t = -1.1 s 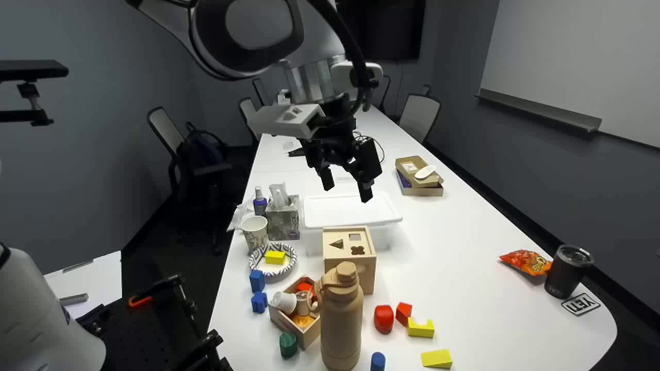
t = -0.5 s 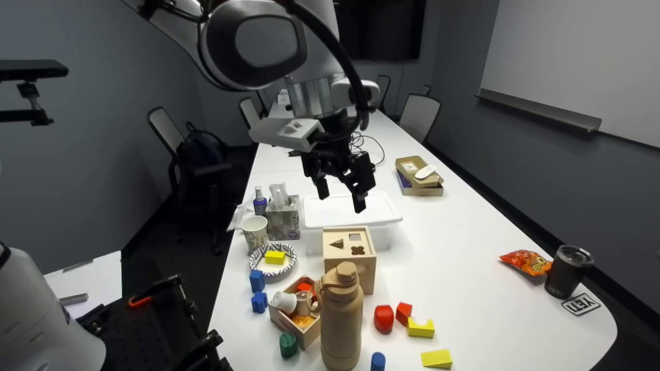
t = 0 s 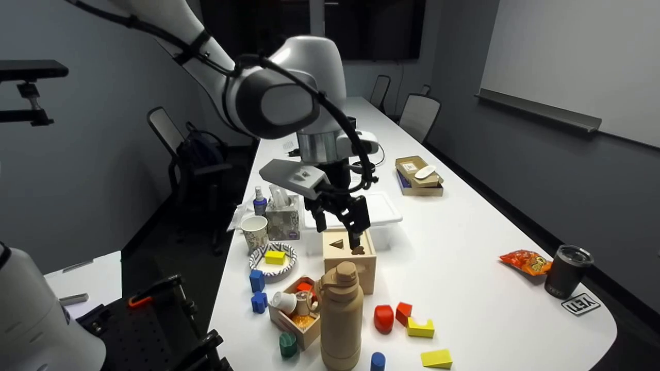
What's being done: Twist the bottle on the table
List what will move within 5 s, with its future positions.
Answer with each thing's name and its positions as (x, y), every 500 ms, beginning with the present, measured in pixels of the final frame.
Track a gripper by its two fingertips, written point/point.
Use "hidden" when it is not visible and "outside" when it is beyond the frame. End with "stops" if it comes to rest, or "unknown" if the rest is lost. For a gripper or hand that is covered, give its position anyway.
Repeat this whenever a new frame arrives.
gripper: (356, 245)/(324, 230) (355, 269)/(325, 252) (361, 274)/(332, 256) (356, 276)/(341, 267) (357, 274)/(342, 266) (356, 273)/(340, 265) (354, 269)/(336, 263) (355, 266)/(336, 262) (360, 266)/(340, 264) (360, 258)/(341, 260) (360, 259)/(343, 263)

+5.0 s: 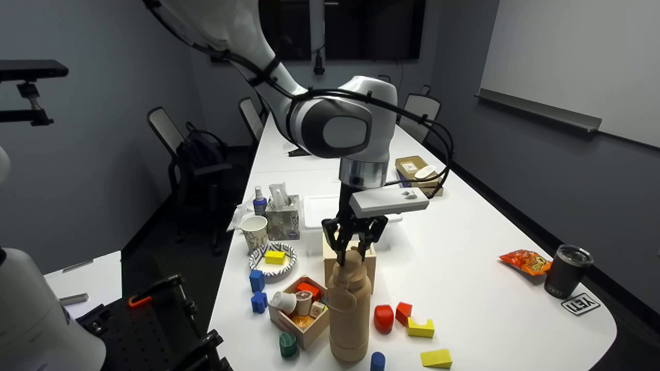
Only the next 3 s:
gripper: (360, 259)/(343, 263) (362, 261)/(346, 267) (360, 264)/(337, 272) (361, 270)/(329, 280) (366, 265)/(333, 273) (378, 249)/(339, 250) (388, 234)/(346, 228)

